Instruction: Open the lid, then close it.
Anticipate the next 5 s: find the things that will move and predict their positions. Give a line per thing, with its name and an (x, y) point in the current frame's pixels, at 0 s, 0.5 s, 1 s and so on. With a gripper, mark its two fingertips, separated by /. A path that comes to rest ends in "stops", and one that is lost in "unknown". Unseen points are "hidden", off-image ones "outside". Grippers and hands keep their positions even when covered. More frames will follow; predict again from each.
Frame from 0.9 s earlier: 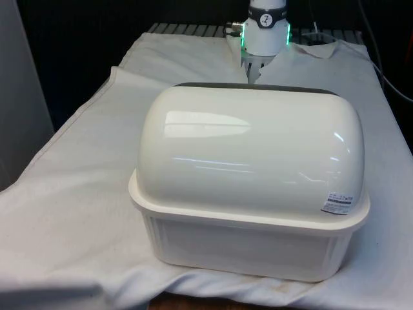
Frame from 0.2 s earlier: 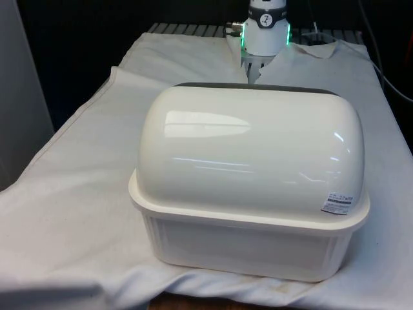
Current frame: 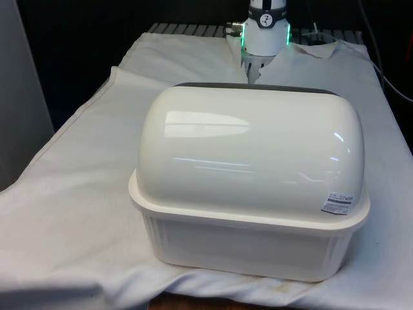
black robot gripper: (265, 10)/(269, 10) (264, 33)/(268, 33) (260, 54)/(265, 54) (251, 73)/(256, 73) (243, 91)/(248, 91) (241, 101)/(247, 101) (242, 108)/(248, 108) (242, 113)/(247, 113) (240, 109)/(245, 109) (239, 101)/(244, 101) (237, 91)/(243, 91)

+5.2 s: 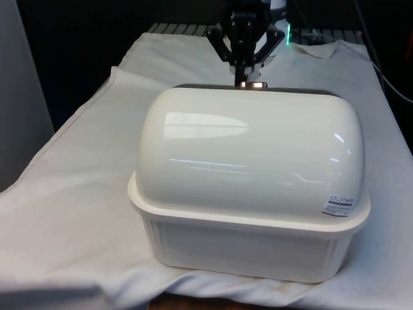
translucent gray lid with copper handle: (254, 102) (254, 109) (254, 113) (254, 114) (254, 115) (254, 115) (254, 114) (254, 111) (255, 105) stops
black robot gripper: (237, 87)/(242, 87) (233, 84)/(239, 84) (231, 73)/(238, 74) (233, 70)/(240, 71) (237, 76)/(244, 77) (244, 83)/(251, 83) (261, 90)/(268, 90) (274, 86)/(281, 86) (287, 90)/(293, 90) (294, 82)/(300, 82) (300, 70)/(305, 70)

